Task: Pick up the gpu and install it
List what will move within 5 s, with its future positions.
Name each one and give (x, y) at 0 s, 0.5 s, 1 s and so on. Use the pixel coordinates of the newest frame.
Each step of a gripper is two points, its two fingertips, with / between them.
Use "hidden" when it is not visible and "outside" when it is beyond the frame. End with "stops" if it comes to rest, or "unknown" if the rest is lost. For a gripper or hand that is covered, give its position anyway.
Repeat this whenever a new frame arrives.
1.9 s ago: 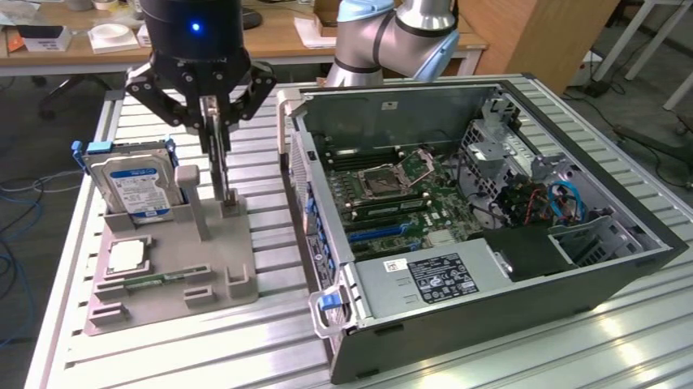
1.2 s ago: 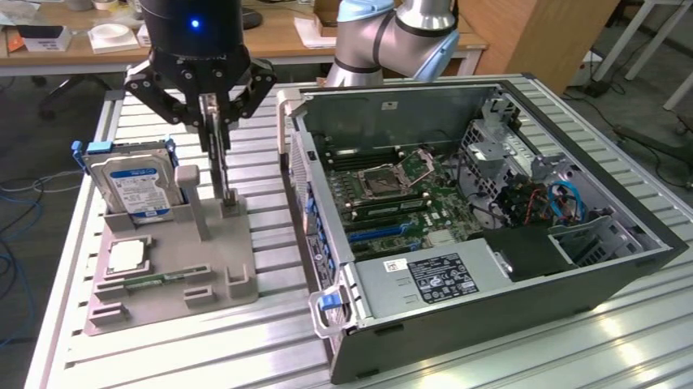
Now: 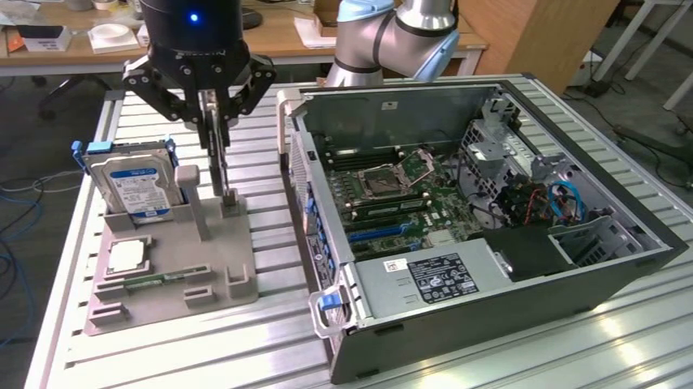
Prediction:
graphics card: (215, 139) (215, 137) (216, 136) (219, 136) (221, 136) (223, 135) (226, 135) (230, 135) (234, 134) (243, 134) (253, 133)
gripper: (223, 144)/(207, 146) (223, 143)/(207, 145) (222, 142)/(206, 143) (222, 141)/(206, 142) (225, 141)/(209, 142) (229, 141)/(213, 142) (231, 141)/(215, 142) (234, 140)/(218, 142) (239, 140)/(223, 141) (247, 139)/(232, 141) (256, 139)/(241, 140)

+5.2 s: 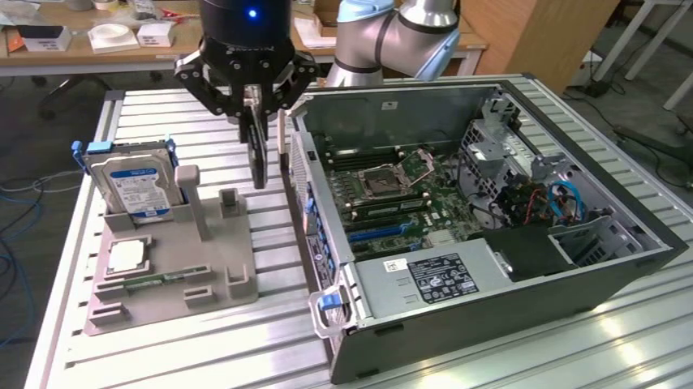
graphics card: (257, 133) (267, 132) (276, 132) (282, 131) (288, 131) (294, 131) (300, 130) (305, 130) (311, 130) (317, 129) (323, 128)
gripper: (259, 139)/(244, 140) (269, 138)/(254, 139) (278, 138)/(264, 139) (285, 138)/(271, 139) (290, 139)/(276, 141) (294, 139)/(280, 141) (299, 139)/(285, 140) (304, 138)/(290, 140) (309, 138)/(295, 139) (314, 137)/(300, 139) (320, 137)/(306, 138)

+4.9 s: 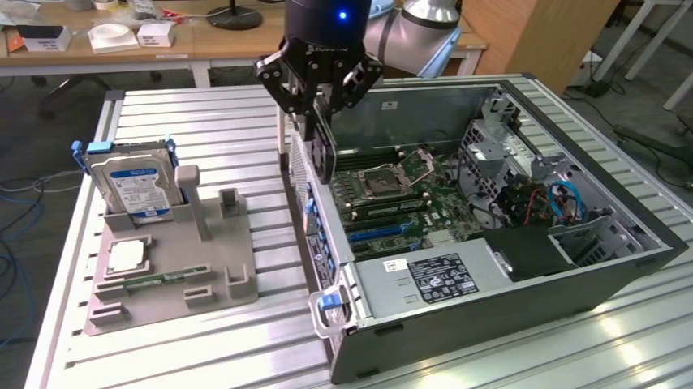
graphics card: (322, 129) (328, 128) (335, 127) (342, 126) (351, 125) (359, 125) (367, 125) (374, 124) (378, 124) (382, 124) (385, 124)
gripper: (319, 137)/(305, 139) (325, 136)/(312, 138) (332, 136)/(318, 137) (339, 135)/(326, 137) (349, 134)/(336, 136) (356, 134)/(343, 135) (364, 134)/(352, 135) (371, 134)/(358, 135) (376, 134)/(363, 135) (379, 134)/(367, 135) (382, 134)/(370, 135)

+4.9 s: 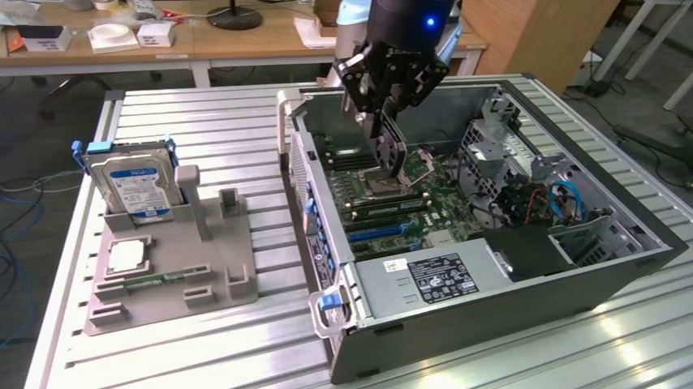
graphics card: (384, 124) (388, 124) (393, 124) (397, 124) (402, 124) (408, 124) (414, 124) (420, 124) (426, 123) (431, 123) (435, 123)
gripper: (382, 134)/(370, 135) (385, 134)/(373, 136) (390, 134)/(378, 135) (395, 134)/(383, 135) (399, 134)/(388, 135) (404, 134)/(393, 135) (411, 134)/(400, 135) (419, 133)/(408, 135) (425, 133)/(415, 135) (430, 133)/(419, 135) (436, 133)/(425, 134)

